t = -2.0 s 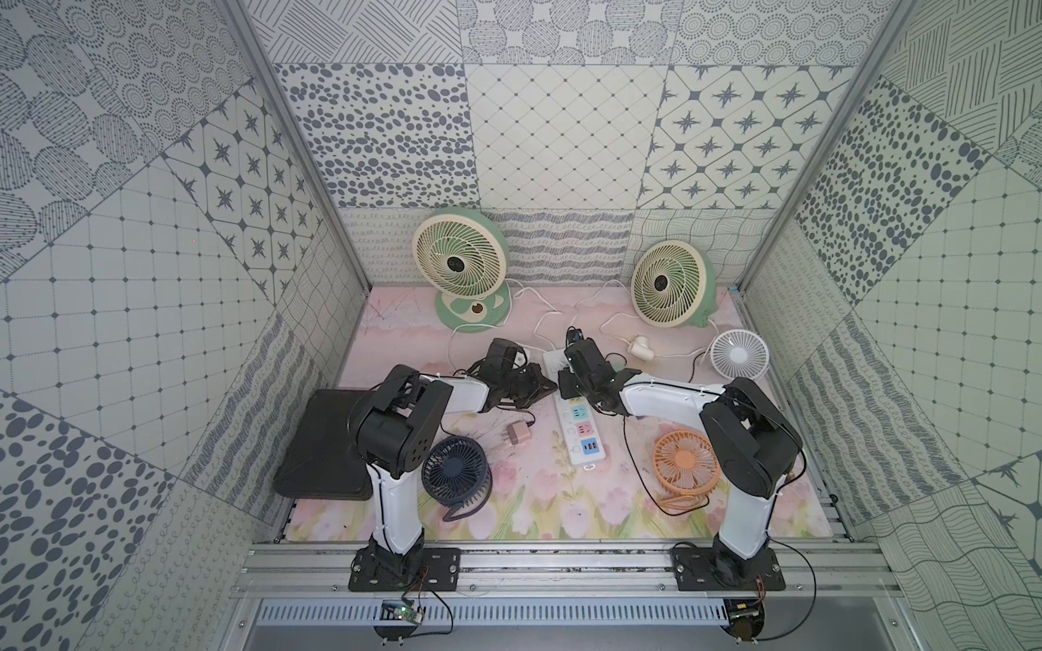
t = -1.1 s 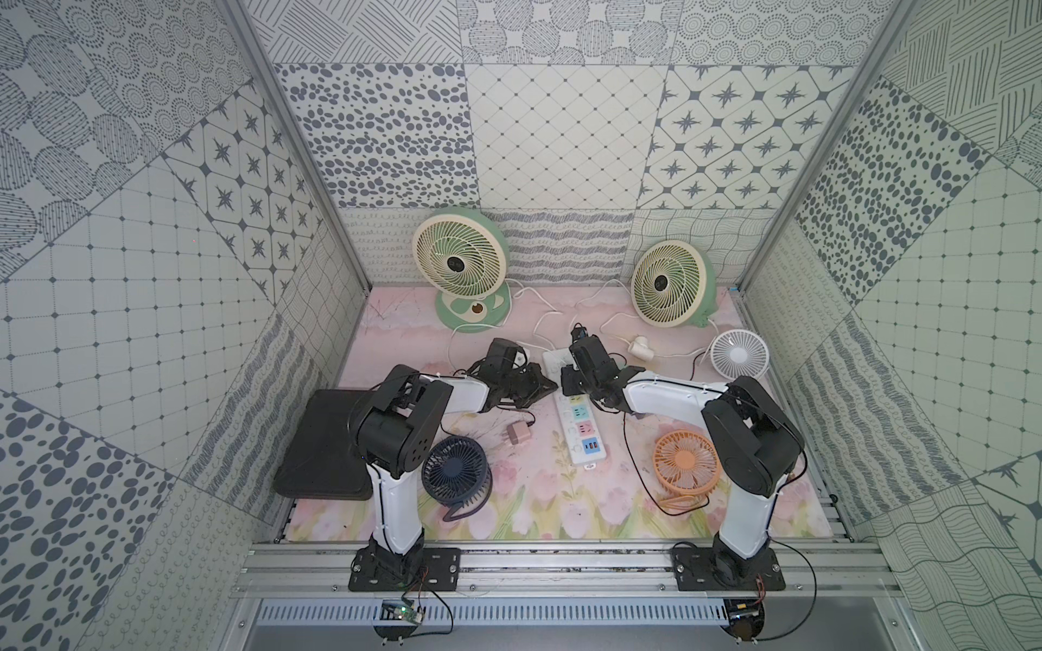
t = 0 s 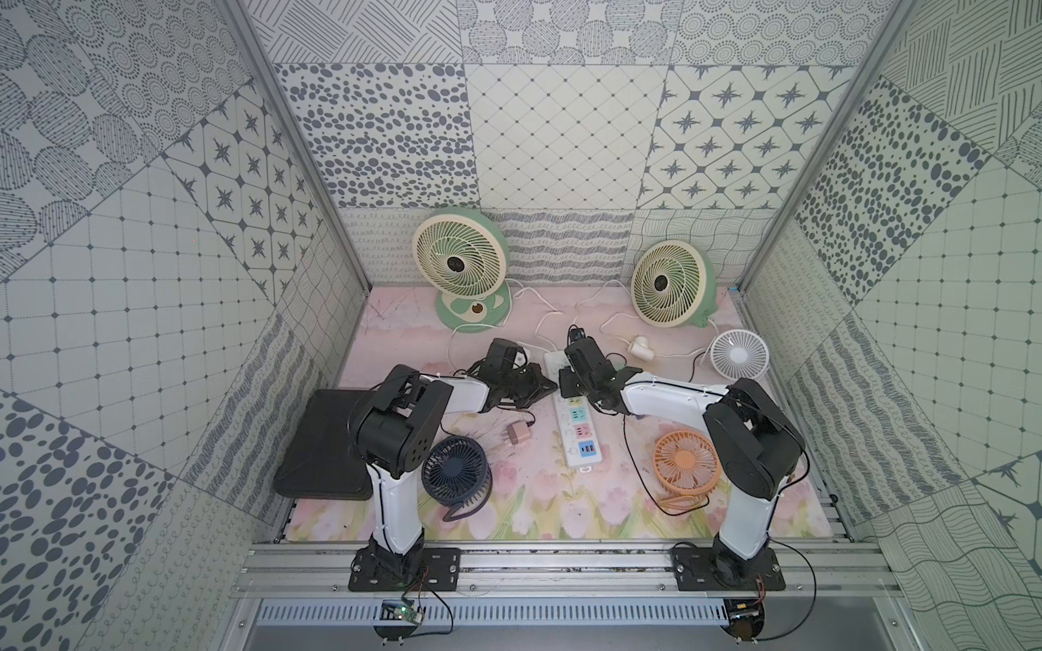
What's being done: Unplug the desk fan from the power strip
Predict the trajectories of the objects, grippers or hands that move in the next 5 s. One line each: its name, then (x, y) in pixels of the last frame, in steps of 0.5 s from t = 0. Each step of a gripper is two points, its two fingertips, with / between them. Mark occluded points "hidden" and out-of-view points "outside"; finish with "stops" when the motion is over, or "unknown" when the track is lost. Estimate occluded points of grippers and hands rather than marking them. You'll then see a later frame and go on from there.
left gripper: (558, 389)/(555, 384) (545, 388)/(542, 384) (532, 387)/(529, 383) (519, 386)/(516, 382) (517, 386)/(514, 383) (526, 388)/(523, 384) (538, 389)/(534, 384) (543, 389)/(540, 384) (545, 386)/(542, 381) (549, 381)/(546, 376) (554, 376)/(551, 371)
right gripper: (563, 382)/(563, 369) (547, 371)/(546, 360) (531, 359)/(530, 350) (514, 347)/(513, 340) (509, 352)/(509, 345) (536, 360)/(534, 351) (560, 375)/(557, 363) stops

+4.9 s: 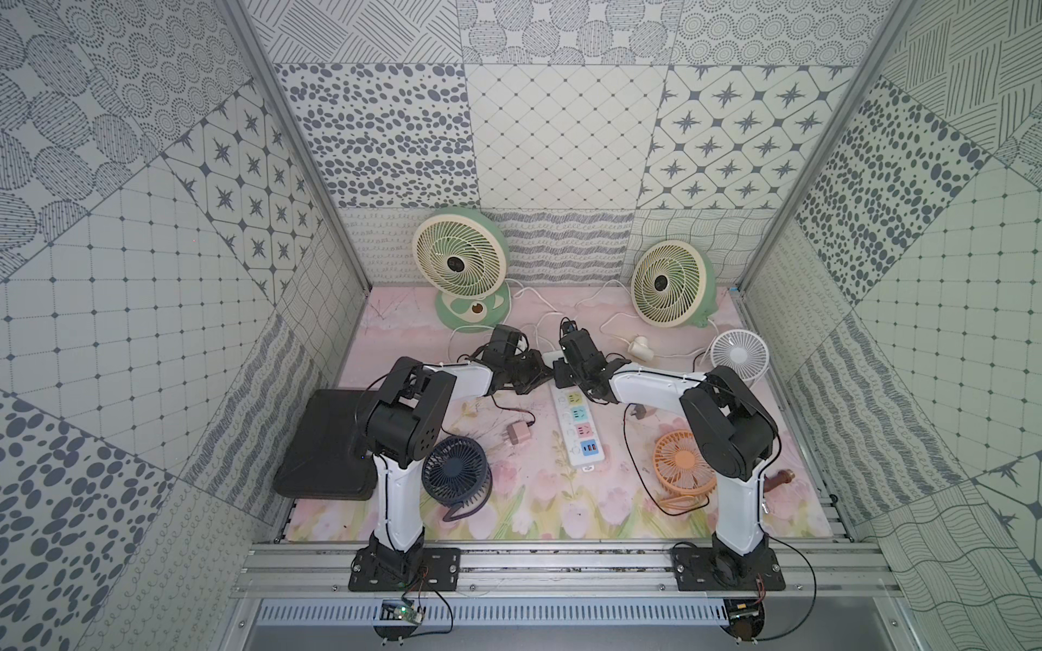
left gripper: (554, 376)/(550, 371) (555, 377)/(552, 372) (557, 377)/(554, 372) (558, 378)/(555, 373) (557, 379)/(553, 374) (555, 379)/(552, 374) (557, 378)/(554, 373) (555, 379)/(552, 374) (557, 379)/(554, 374) (558, 379)/(555, 374) (531, 375)/(528, 369)
right gripper: (557, 376)/(557, 363) (559, 375)/(559, 362) (561, 375)/(561, 362) (561, 375)/(561, 362) (558, 375)/(558, 362) (555, 376)/(555, 363) (561, 374)/(561, 361) (557, 376)/(557, 363) (562, 374)/(562, 361) (586, 343)/(584, 332) (590, 338)/(589, 328)

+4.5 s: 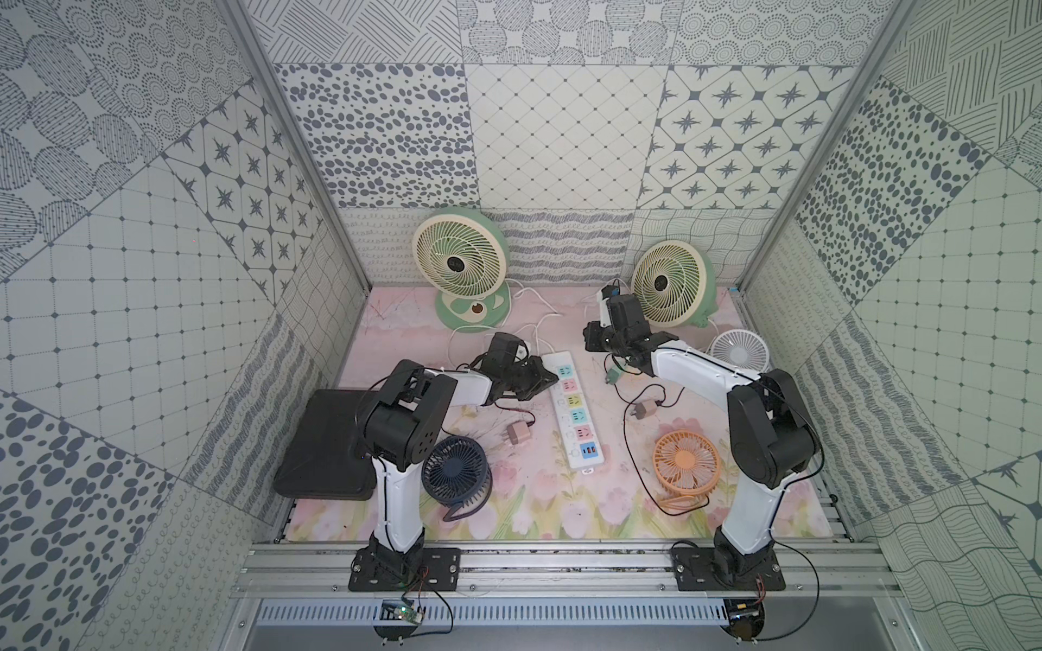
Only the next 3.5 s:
left gripper: (558, 379)/(555, 374) (531, 375)/(528, 369) (503, 370)/(500, 364) (480, 375)/(478, 367) (464, 394)/(463, 380) (452, 408)/(453, 390) (460, 407)/(461, 385) (468, 406)/(469, 380)
right gripper: (586, 343)/(584, 332) (590, 338)/(589, 328) (595, 333)/(594, 324) (611, 340)/(612, 330) (646, 366)/(648, 349) (673, 386)/(676, 365) (668, 390)/(671, 365) (663, 394)/(665, 366)

